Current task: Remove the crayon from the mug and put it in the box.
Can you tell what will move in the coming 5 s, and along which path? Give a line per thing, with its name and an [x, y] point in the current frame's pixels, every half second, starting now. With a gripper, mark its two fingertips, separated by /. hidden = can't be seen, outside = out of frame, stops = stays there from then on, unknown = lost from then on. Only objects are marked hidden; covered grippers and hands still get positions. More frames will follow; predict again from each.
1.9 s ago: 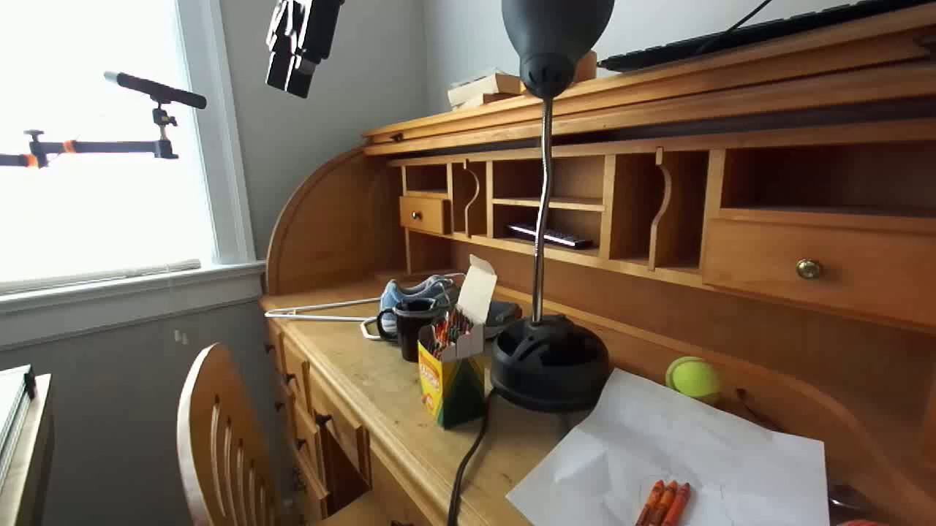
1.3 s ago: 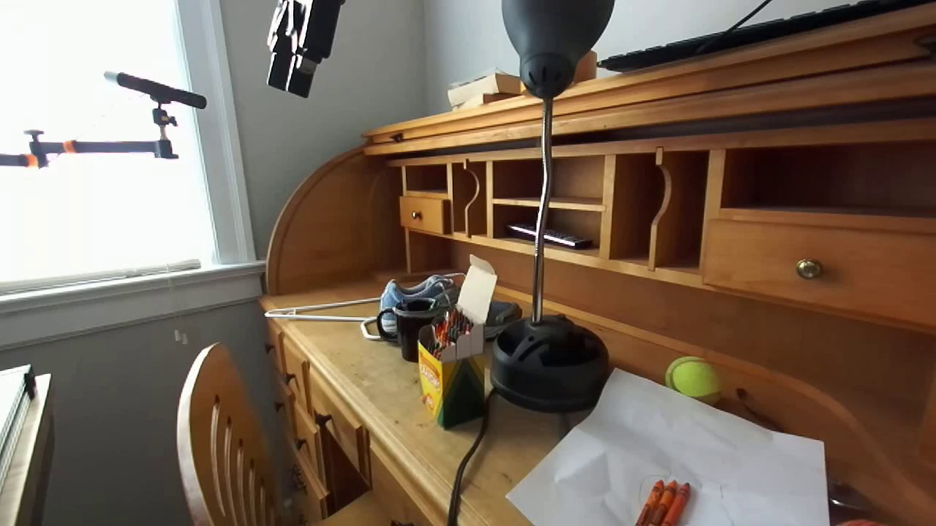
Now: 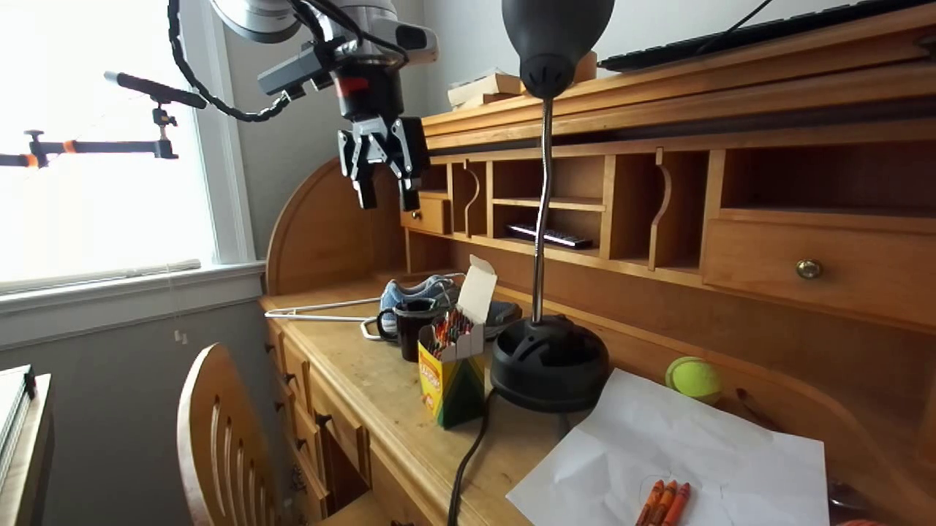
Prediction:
yellow and green crayon box: [453, 364] [453, 364] [453, 364] [453, 364] [453, 364] [453, 364] [453, 364] [453, 362] [452, 355] [440, 358] [431, 359]
gripper: [412, 211]/[372, 210] [411, 216]/[371, 214] [404, 252]/[371, 244] [413, 296]/[385, 283] [423, 308]/[398, 290] [430, 316]/[406, 294] [430, 326]/[415, 313] [440, 331]/[415, 309] [440, 326]/[428, 316] [440, 328]/[427, 317] [446, 330]/[419, 309]

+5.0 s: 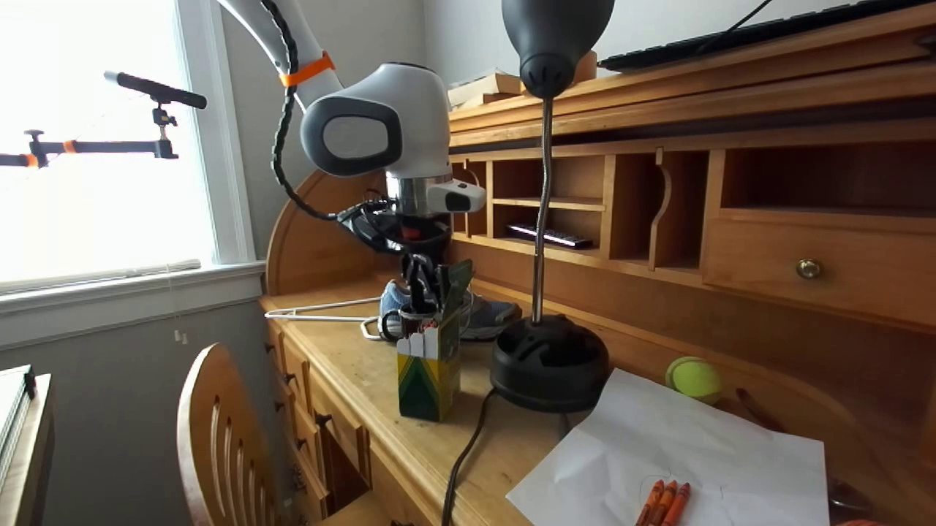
black mug: [415, 333] [415, 333] [412, 333] [397, 333] [378, 337] [372, 344] stops
gripper: [446, 330]/[419, 309] [442, 329]/[416, 309] [432, 329]/[421, 321] [416, 328]/[413, 326] [396, 332]/[393, 331] [395, 337]/[392, 336] [402, 341]/[393, 339] [417, 342]/[384, 334] [427, 315]/[388, 309] [423, 308]/[387, 303] [413, 310]/[389, 306]

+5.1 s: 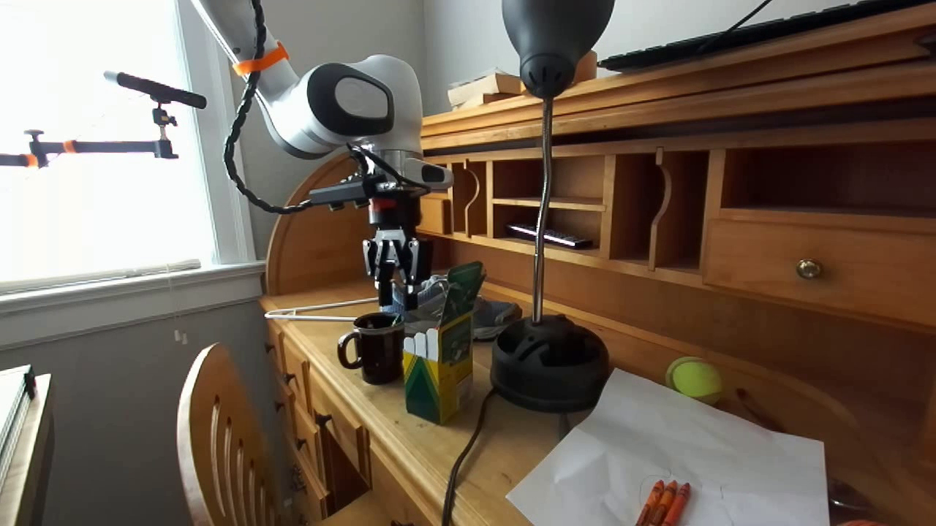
gripper: [412, 310]/[388, 306] [407, 314]/[385, 310] [401, 316]/[384, 313] [398, 317]/[383, 314] [400, 313]/[383, 310] [395, 313]/[379, 309] [385, 318]/[371, 314] [386, 320]/[373, 316] stops

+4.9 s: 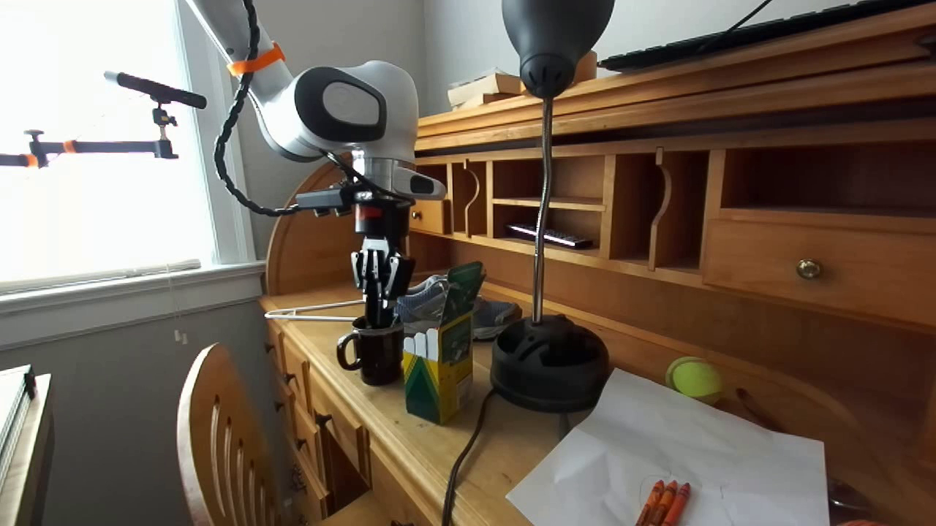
black mug: [374, 349] [374, 349] [374, 349] [377, 350] [378, 351] [379, 351] [381, 350] [384, 350] [387, 349] [391, 349] [396, 348]
gripper: [386, 325]/[374, 321] [387, 331]/[374, 327] [388, 332]/[375, 329] [395, 331]/[381, 328] [396, 331]/[383, 329] [397, 331]/[385, 330] [397, 332]/[387, 331] [403, 331]/[390, 330] [407, 329]/[397, 328] [413, 328]/[403, 328] [410, 329]/[409, 329]

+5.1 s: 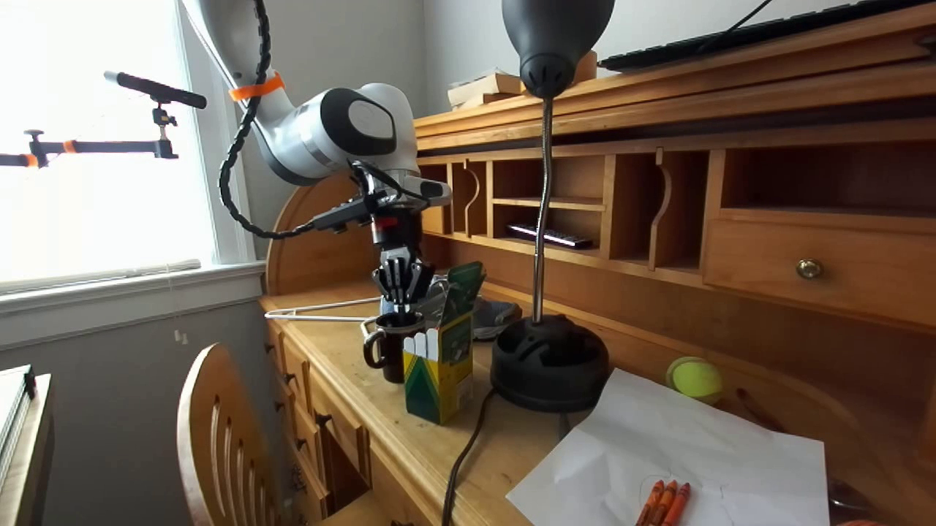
black mug: [396, 348] [400, 348] [404, 348] [407, 348] [409, 348] [410, 347] stops
gripper: [410, 330]/[410, 330] [417, 328]/[412, 328] [426, 325]/[417, 327] stops

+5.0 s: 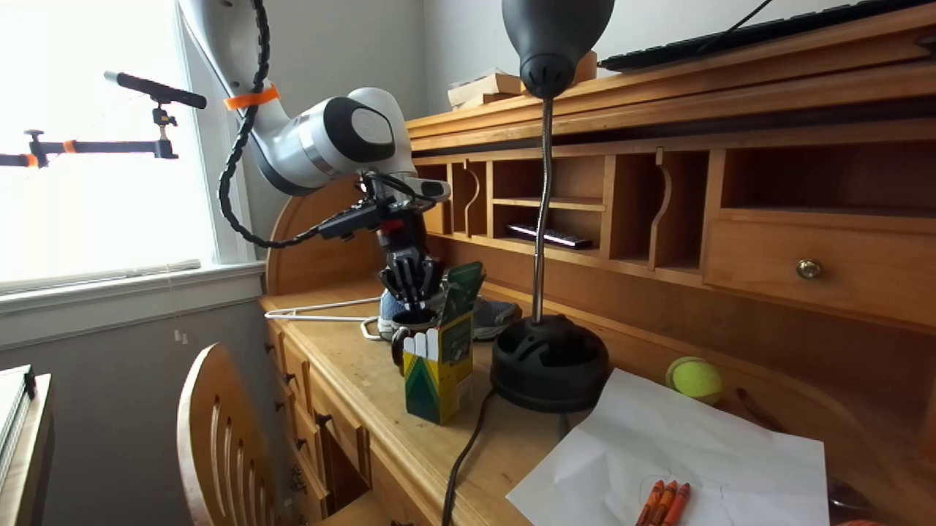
green crayon: hidden [433, 329] [432, 315] [430, 295] [429, 275] [421, 277] [413, 283] [408, 289] [415, 298] [421, 306] [425, 312]
gripper: [426, 325]/[422, 325] [432, 315]/[428, 316] [439, 292]/[435, 293] [440, 266]/[437, 267] [431, 250]/[427, 251] [413, 255]/[410, 256] [407, 249]/[404, 250] [409, 258]/[406, 259] [419, 260]/[416, 261] [421, 277]/[418, 277] [424, 284]/[421, 285]

